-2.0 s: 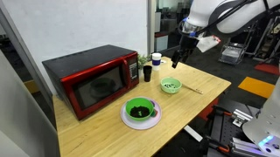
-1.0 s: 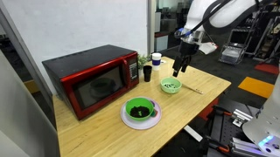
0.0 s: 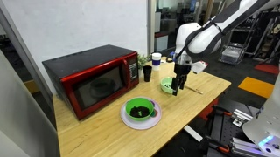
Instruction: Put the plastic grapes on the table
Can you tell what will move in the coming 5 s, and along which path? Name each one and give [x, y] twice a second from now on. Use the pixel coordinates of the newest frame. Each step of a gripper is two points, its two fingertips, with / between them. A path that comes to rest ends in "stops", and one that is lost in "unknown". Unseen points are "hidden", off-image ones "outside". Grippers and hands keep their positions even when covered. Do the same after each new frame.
gripper: [181, 89]/[175, 95] [180, 90]/[174, 96] [180, 90]/[174, 96] [177, 92]/[171, 98] [169, 94]/[163, 101] [167, 95]/[161, 101] [167, 95]/[161, 102] [165, 96]/[158, 103] [162, 97]/[155, 104] [161, 98]/[153, 104] [159, 98]/[151, 105]

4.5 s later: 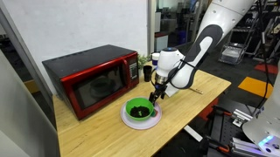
purple plastic grapes: [150, 104] [149, 105] [149, 105] [149, 105] [149, 105] [149, 105] [148, 105] [146, 104] [146, 103] [146, 99] [145, 95]
bright green bowl of dark beans: [140, 109] [138, 110] [136, 110] [133, 113] [132, 114] [132, 114] [131, 115] [128, 116] stops
gripper: [161, 98]/[153, 105] [159, 98]/[151, 104] [158, 98]/[149, 104] [156, 101]/[146, 107] [156, 103]/[146, 108] [156, 101]/[147, 107] [154, 102]/[146, 106] [150, 102]/[146, 105] [150, 102]/[146, 105] [148, 99]/[144, 102] [149, 93]/[145, 96]

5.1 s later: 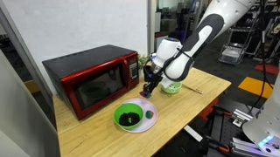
purple plastic grapes: [145, 94] [157, 83] [168, 75] [179, 72] [189, 69] [195, 70] [193, 73] [191, 77] [191, 80] stops
gripper: [150, 92]/[146, 95] [161, 80]/[158, 83] [171, 72]/[168, 75] [182, 68]/[179, 71] [192, 67]/[188, 69] [199, 68]/[194, 70] [197, 71]/[192, 73] [195, 76]/[190, 78] [196, 76]/[189, 79] [196, 73]/[186, 77] [182, 68]/[174, 71]

